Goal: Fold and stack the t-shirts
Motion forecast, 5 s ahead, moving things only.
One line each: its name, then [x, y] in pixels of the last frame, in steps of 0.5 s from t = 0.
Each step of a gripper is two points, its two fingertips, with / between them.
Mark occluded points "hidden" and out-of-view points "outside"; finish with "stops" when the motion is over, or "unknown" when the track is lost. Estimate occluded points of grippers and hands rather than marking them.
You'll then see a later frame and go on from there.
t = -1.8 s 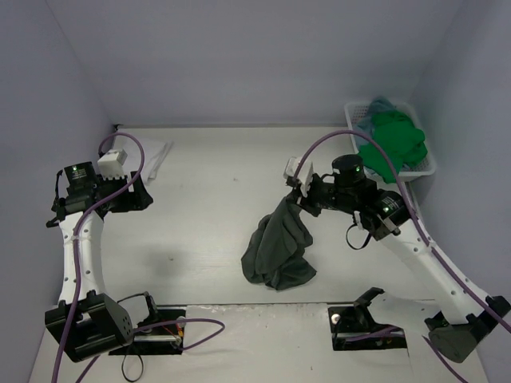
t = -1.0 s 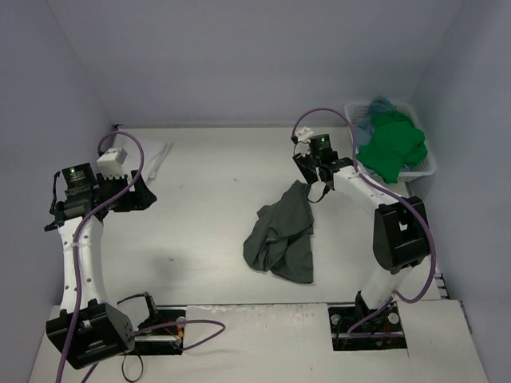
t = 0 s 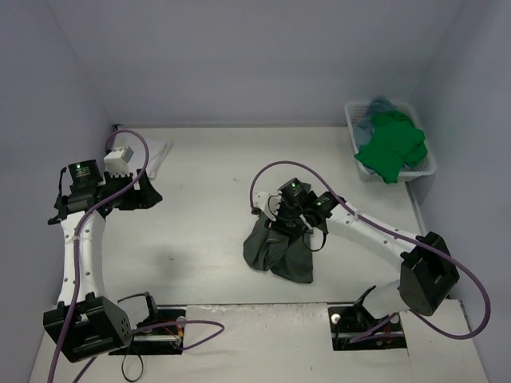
dark grey t-shirt: [283, 235] [283, 235] [283, 235] [283, 235] [283, 235] [286, 230] [290, 223] [294, 220] [300, 215] stops
robot's left gripper: [142, 199]/[159, 198] [142, 199]/[159, 198] [142, 199]/[159, 198] [142, 199]/[159, 198] [142, 199]/[159, 198] [150, 200]/[168, 200] [194, 202]/[208, 209] [247, 210]/[258, 225] [252, 205]/[264, 220] [272, 210]/[281, 226] [271, 208]/[281, 223]
robot's right gripper: [281, 236]/[284, 229] [282, 240]/[284, 233] [282, 247]/[285, 240] [281, 246]/[283, 240] [280, 245]/[282, 241] [281, 222]/[281, 222] [307, 179]/[307, 179] [309, 181]/[309, 181] [319, 170]/[319, 170] [326, 171]/[326, 171] [328, 171]/[328, 171]

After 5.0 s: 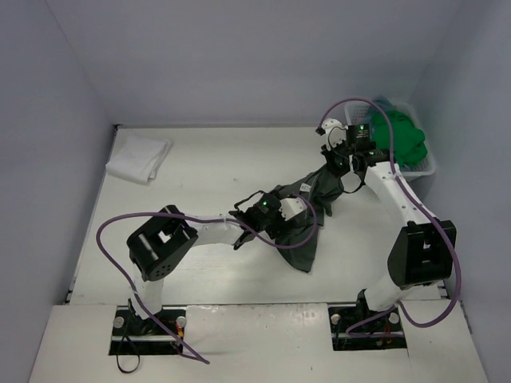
robot's left gripper: [271, 207]/[281, 223] [276, 212]/[284, 223] [281, 220]/[282, 222] [267, 195]/[267, 196] [240, 159]/[241, 159] [233, 183]/[244, 195] [258, 201]/[267, 214] [267, 192]/[277, 205] [269, 196]/[279, 209] [273, 199]/[284, 212] [273, 204]/[283, 217]

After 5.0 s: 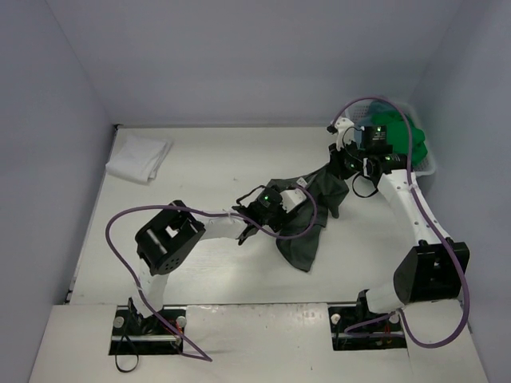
dark grey t-shirt: [305, 211] [305, 210] [306, 210] [306, 210] [306, 210] [308, 209] [304, 204] [288, 192] [284, 189] [305, 211] [324, 220]
robot's left gripper: [273, 204]/[283, 217] [270, 198]/[280, 210] [269, 198]/[280, 210] [270, 194]/[282, 206] [272, 196]/[283, 208] [274, 199]/[274, 199] [252, 174]/[252, 174] [228, 144]/[228, 144] [217, 115]/[217, 115] [188, 119]/[189, 119] [225, 177]/[234, 184]
robot's right gripper: [326, 172]/[326, 172] [326, 173]/[326, 173] [328, 172]/[328, 172] [329, 172]/[329, 172] [329, 172]/[329, 172] [329, 172]/[329, 172] [329, 173]/[329, 173] [321, 176]/[321, 176] [321, 157]/[321, 157] [331, 160]/[331, 160] [328, 156]/[328, 156]

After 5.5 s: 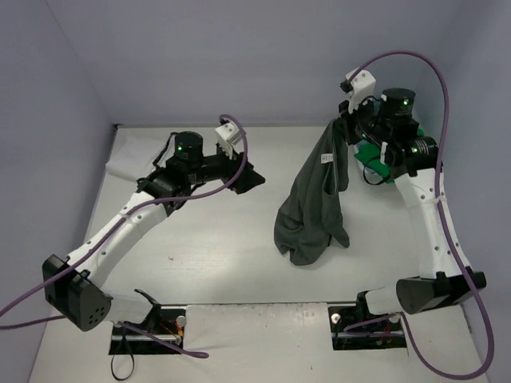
dark grey t-shirt: [316, 203] [322, 165] [330, 162] [332, 163] [333, 164] [334, 164] [336, 166] [327, 166] [297, 160] [279, 165] [273, 170]
robot's left gripper: [255, 169]/[264, 178] [314, 186]/[323, 198] [336, 185]/[346, 197] [334, 186]/[344, 197] [341, 173]/[349, 181] [336, 192]/[338, 194] [329, 185]/[329, 185] [308, 165]/[308, 165] [225, 117]/[225, 117] [203, 106]/[203, 106] [179, 82]/[179, 82]
robot's right gripper: [331, 125]/[331, 125] [350, 99]/[350, 99] [356, 99]/[356, 99] [362, 98]/[362, 98] [361, 106]/[361, 106] [363, 108]/[363, 108] [364, 109]/[364, 109] [362, 119]/[362, 119] [350, 132]/[350, 132] [350, 140]/[350, 140] [364, 121]/[364, 121]

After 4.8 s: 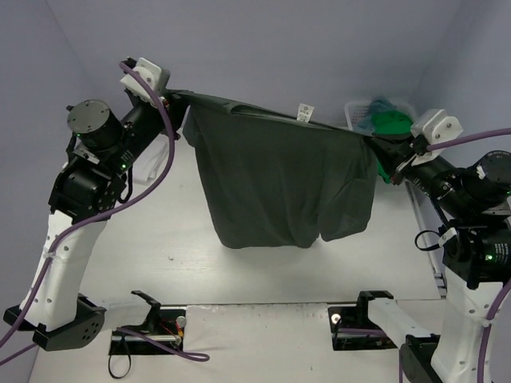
dark grey t-shirt: [278, 175] [265, 164] [271, 132] [276, 176] [265, 191] [280, 174] [295, 158] [283, 161] [265, 174] [263, 186] [273, 182]
robot's left gripper: [187, 93]/[187, 93] [190, 77]/[190, 77] [183, 73]/[183, 73] [151, 98]/[151, 98] [186, 93]/[186, 93] [220, 61]/[220, 61] [203, 81]/[203, 81] [201, 92]/[201, 92] [169, 92]/[169, 92] [186, 110]/[186, 110] [236, 75]/[236, 75]
robot's right gripper: [362, 133]/[362, 133] [351, 103]/[351, 103] [366, 105]/[366, 105] [376, 141]/[376, 141] [360, 118]/[360, 118] [365, 94]/[365, 94] [358, 128]/[358, 128] [356, 134]/[356, 134] [366, 148]/[366, 148] [352, 148]/[352, 148] [346, 115]/[346, 115]

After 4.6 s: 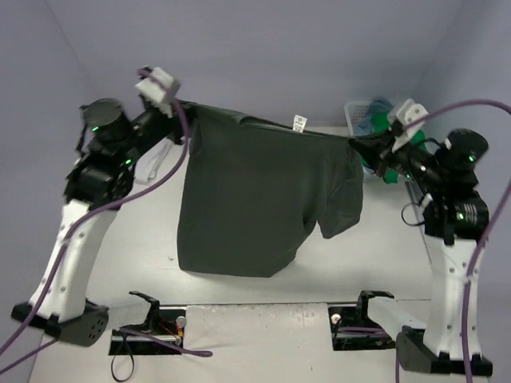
dark grey t-shirt: [263, 188] [275, 180] [288, 172] [294, 172] [271, 200] [262, 208] [260, 209] [260, 209] [260, 209] [260, 209] [270, 203]
robot's left gripper: [198, 106]/[198, 106] [238, 71]/[238, 71] [233, 46]/[233, 46] [235, 141]/[235, 141] [213, 157]/[213, 157] [203, 169]/[206, 171] [192, 161]/[201, 165] [211, 177]/[216, 180] [210, 203]/[214, 205] [218, 212]/[220, 214] [237, 221]/[238, 223]
robot's right gripper: [348, 139]/[348, 139] [350, 107]/[350, 107] [367, 92]/[367, 92] [313, 173]/[313, 173] [281, 222]/[284, 215] [281, 223]/[283, 219] [294, 204]/[294, 204] [287, 181]/[287, 181] [269, 161]/[269, 161] [264, 163]/[264, 163] [287, 154]/[287, 154]

